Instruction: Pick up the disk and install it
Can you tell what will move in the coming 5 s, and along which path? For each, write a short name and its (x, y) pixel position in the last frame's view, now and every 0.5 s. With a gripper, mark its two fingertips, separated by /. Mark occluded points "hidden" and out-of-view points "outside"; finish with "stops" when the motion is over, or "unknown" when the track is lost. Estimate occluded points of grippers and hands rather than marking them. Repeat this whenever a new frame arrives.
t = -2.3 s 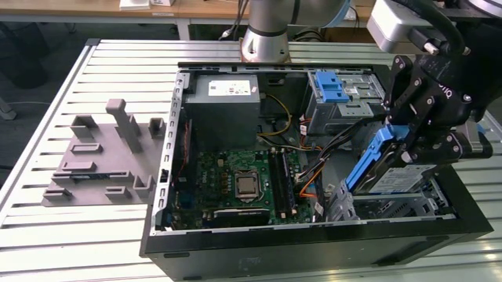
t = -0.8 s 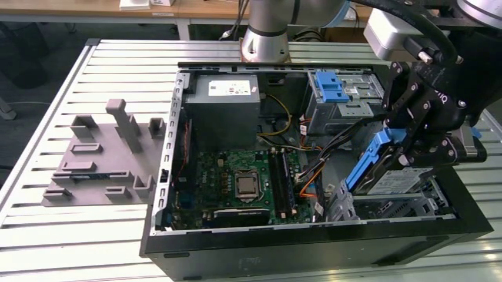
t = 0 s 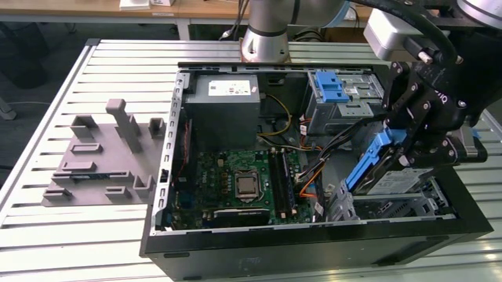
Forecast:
hard disk in blue caddy: (385, 164) (381, 175) (377, 186) (373, 197) stops
gripper: (385, 147)/(393, 165) (384, 142)/(396, 169) (384, 142)/(396, 169) (385, 147)/(393, 165) (388, 154)/(390, 158) (389, 156)/(389, 156) (388, 156)/(388, 157) (388, 156)/(388, 157) (388, 156)/(388, 157) (393, 156)/(393, 157) (401, 154)/(402, 155)

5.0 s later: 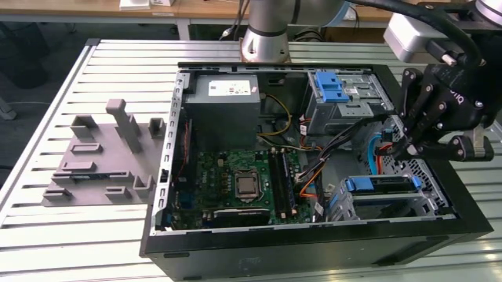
gripper: (401, 154)/(402, 155) (408, 149)/(409, 150) (416, 146)/(416, 146) (415, 142)/(415, 143) (414, 142)/(415, 142) (408, 136)/(409, 138) (403, 132)/(406, 139) (400, 135)/(404, 143) (397, 135)/(403, 147) stops

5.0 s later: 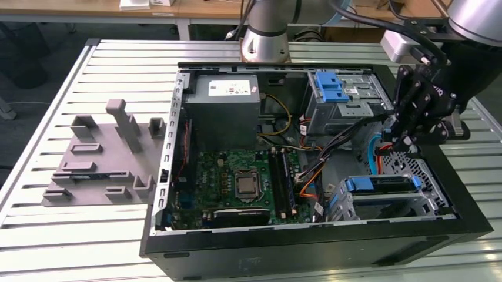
gripper: (394, 136)/(400, 148) (395, 141)/(398, 148) (396, 144)/(398, 147) (396, 144)/(398, 147) (398, 150)/(400, 153) (399, 154)/(401, 157) (396, 155)/(398, 158) (397, 160)/(399, 164) (398, 164)/(400, 168) (399, 168)/(401, 172) (398, 169)/(400, 173)

